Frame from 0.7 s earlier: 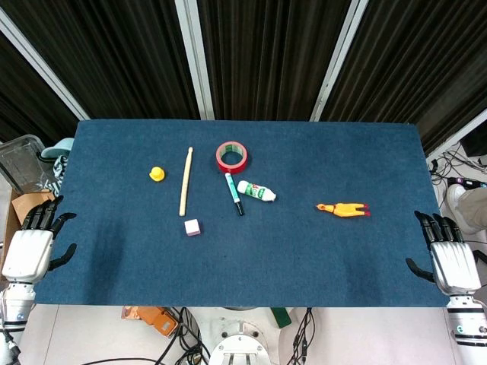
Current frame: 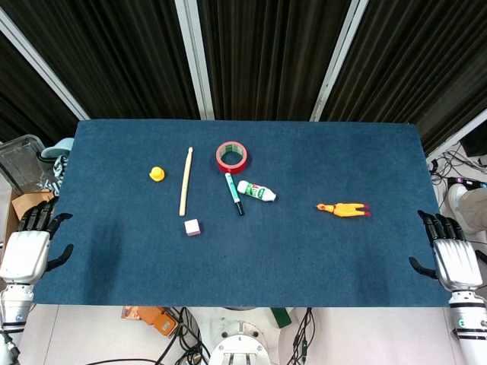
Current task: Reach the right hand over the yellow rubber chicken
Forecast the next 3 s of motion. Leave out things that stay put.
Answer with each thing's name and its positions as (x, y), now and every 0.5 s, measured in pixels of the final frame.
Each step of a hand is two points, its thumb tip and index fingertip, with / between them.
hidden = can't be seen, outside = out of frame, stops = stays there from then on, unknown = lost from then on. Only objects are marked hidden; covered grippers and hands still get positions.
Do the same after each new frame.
yellow rubber chicken: (345, 209) (345, 209) (345, 209) (345, 209) (345, 208) (344, 198) (345, 173)
right robot hand: (410, 259)/(419, 211) (404, 240)/(409, 196) (376, 219)/(374, 187) (353, 221)/(350, 195) (344, 217)/(342, 199) (343, 205)/(342, 193) (345, 180)/(345, 170)

